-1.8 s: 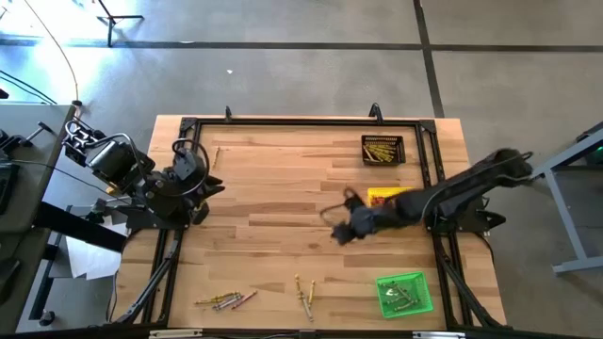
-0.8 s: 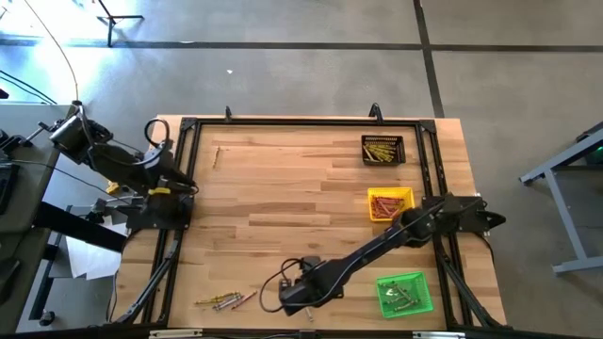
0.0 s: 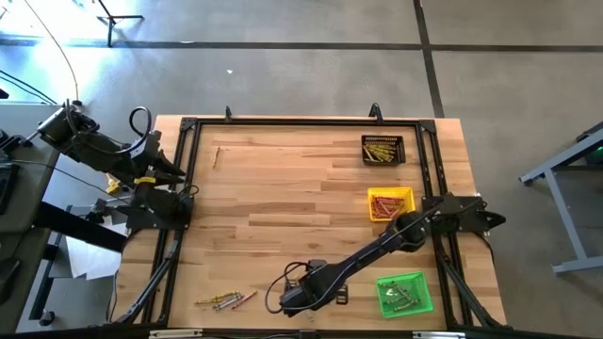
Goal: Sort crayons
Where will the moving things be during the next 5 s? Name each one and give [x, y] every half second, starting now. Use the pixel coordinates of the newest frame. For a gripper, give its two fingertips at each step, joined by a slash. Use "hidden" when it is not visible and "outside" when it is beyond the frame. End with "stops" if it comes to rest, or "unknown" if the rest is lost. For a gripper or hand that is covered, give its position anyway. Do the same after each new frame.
robot's left gripper: [186, 177]/[186, 182] [188, 173]/[187, 177] [189, 168]/[189, 173] [197, 167]/[197, 172] [213, 178]/[215, 182] [220, 178]/[222, 182] [226, 183]/[229, 187] [226, 185]/[229, 189] [220, 171]/[223, 175] [206, 137]/[209, 140] [211, 122]/[215, 124]
robot's right gripper: [312, 296]/[317, 296] [315, 296]/[318, 296] [314, 285]/[315, 285] [322, 233]/[322, 233] [322, 165]/[322, 165] [332, 125]/[332, 125] [306, 110]/[306, 110] [290, 108]/[290, 108] [325, 120]/[326, 120] [362, 137]/[363, 137] [385, 142]/[385, 142]

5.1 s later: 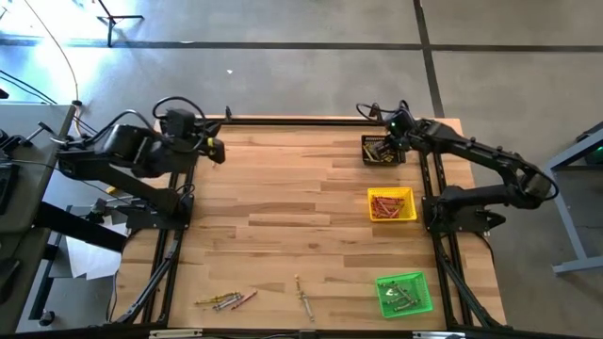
robot's left gripper: [215, 122]/[219, 124] [223, 129]/[228, 131] [222, 140]/[226, 144] [217, 149]/[220, 153] [213, 152]/[216, 156] [198, 161]/[199, 166] [187, 161]/[187, 165] stops
robot's right gripper: [388, 140]/[389, 140] [382, 147]/[388, 144] [353, 197]/[358, 195] [328, 257]/[333, 254] [314, 281]/[319, 275] [304, 293]/[310, 290] [306, 304]/[312, 303] [297, 291]/[303, 289] [295, 282]/[300, 281] [299, 285]/[302, 284] [305, 279]/[308, 278]

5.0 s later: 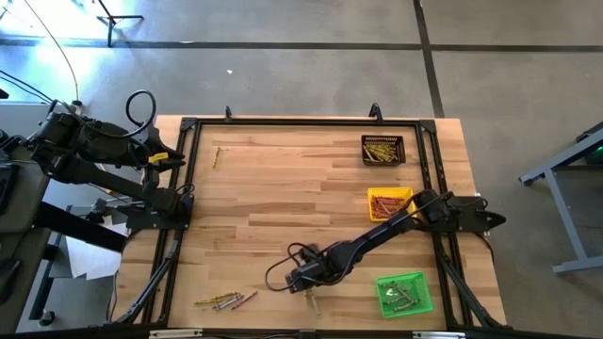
yellow crayon: [307, 295] [308, 288] [300, 267] hidden hidden hidden hidden hidden hidden hidden [382, 153]
gray crayon: [315, 304] [322, 301] [329, 298] stops
robot's left gripper: [186, 158]/[187, 163] [186, 158]/[187, 163] [186, 158]/[187, 163] [186, 157]/[187, 162] [192, 149]/[194, 152] [202, 150]/[205, 153] [196, 132]/[200, 135] [202, 121]/[206, 124] [221, 129]/[225, 131] [223, 129]/[227, 132] [228, 156]/[230, 160]
robot's right gripper: [305, 279]/[308, 278] [304, 267]/[304, 266] [297, 256]/[297, 256] [292, 223]/[292, 223] [321, 174]/[322, 174] [352, 133]/[352, 133] [387, 150]/[388, 150] [380, 148]/[380, 148] [377, 149]/[379, 145] [359, 175]/[362, 172] [327, 220]/[331, 218]

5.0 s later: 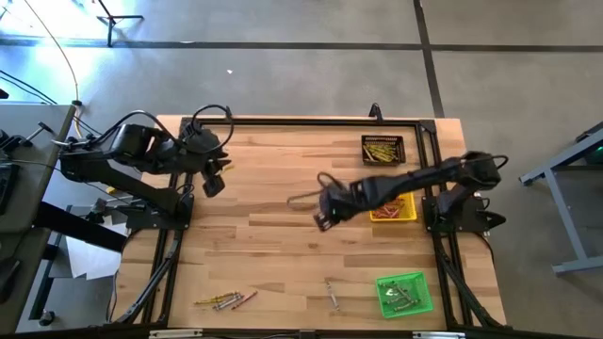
gray crayon: [333, 297] [333, 297] [333, 297] [336, 294] [340, 290] [340, 290] hidden hidden hidden hidden [401, 302]
robot's left gripper: [228, 155]/[230, 159] [228, 160]/[229, 165] [226, 164]/[226, 169] [221, 165]/[221, 170] [216, 162]/[216, 168] [215, 162]/[216, 167] [215, 159]/[216, 165] [217, 155]/[218, 160] [224, 151]/[226, 155] [237, 158]/[240, 161] [244, 150]/[247, 153]
robot's right gripper: [327, 216]/[331, 214] [322, 276]/[326, 275] [335, 295]/[339, 294] [334, 298]/[338, 296] [345, 288]/[345, 288] [336, 290]/[336, 290] [364, 278]/[364, 277] [400, 285]/[400, 284] [409, 290]/[409, 286] [418, 277]/[418, 271] [387, 218]/[388, 214]

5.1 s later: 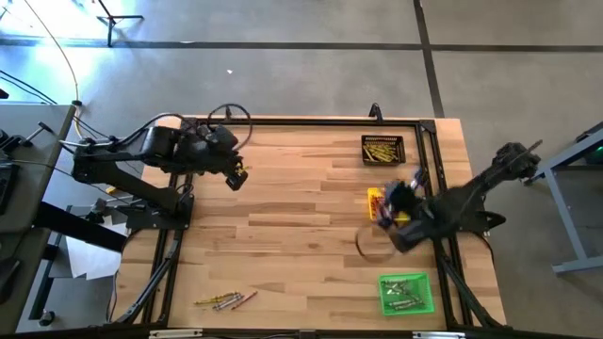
yellow crayon: hidden hidden hidden [216, 157] [216, 157] [217, 157] [219, 157] [220, 157] hidden [279, 116] [292, 122]
robot's left gripper: [240, 153]/[243, 156] [220, 159]/[223, 162] [215, 162]/[219, 163] [216, 148]/[220, 150] [213, 141]/[219, 143] [215, 155]/[221, 156] [215, 164]/[221, 165] [218, 164]/[219, 164] [233, 155]/[234, 155] [279, 122]/[279, 122] [295, 127]/[295, 127]
robot's right gripper: [380, 189]/[382, 186] [360, 166]/[363, 164] [337, 163]/[340, 162] [337, 158]/[341, 156] [338, 155]/[343, 152] [348, 142]/[353, 139] [350, 134]/[355, 132] [349, 134]/[355, 132] [349, 133]/[354, 132] [332, 112]/[335, 113] [315, 108]/[320, 107]

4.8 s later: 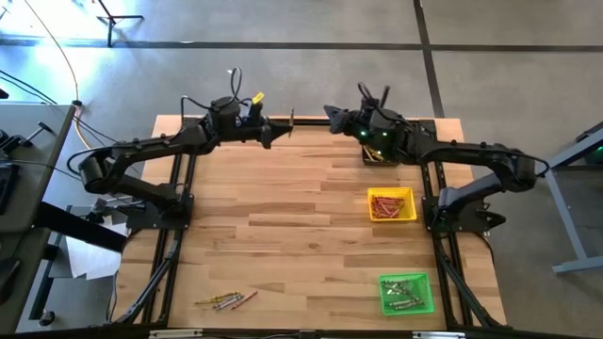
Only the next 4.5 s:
yellow crayon: [291, 122] [292, 122] [294, 125] [295, 126] hidden hidden hidden hidden hidden [383, 153]
robot's left gripper: [291, 126]/[291, 126] [294, 126]/[295, 126] [295, 127]/[295, 127] [297, 130]/[297, 130] [296, 133]/[296, 133] [295, 139]/[297, 141] [295, 139]/[296, 141] [288, 150]/[289, 152] [240, 201]/[241, 205] [222, 222]/[223, 227]
robot's right gripper: [327, 106]/[331, 107] [304, 109]/[309, 108] [289, 115]/[294, 114] [290, 118]/[294, 118] [292, 121]/[292, 120] [365, 129]/[366, 128] [384, 149]/[384, 148] [373, 153]/[378, 149] [314, 190]/[316, 187] [300, 221]/[302, 217]

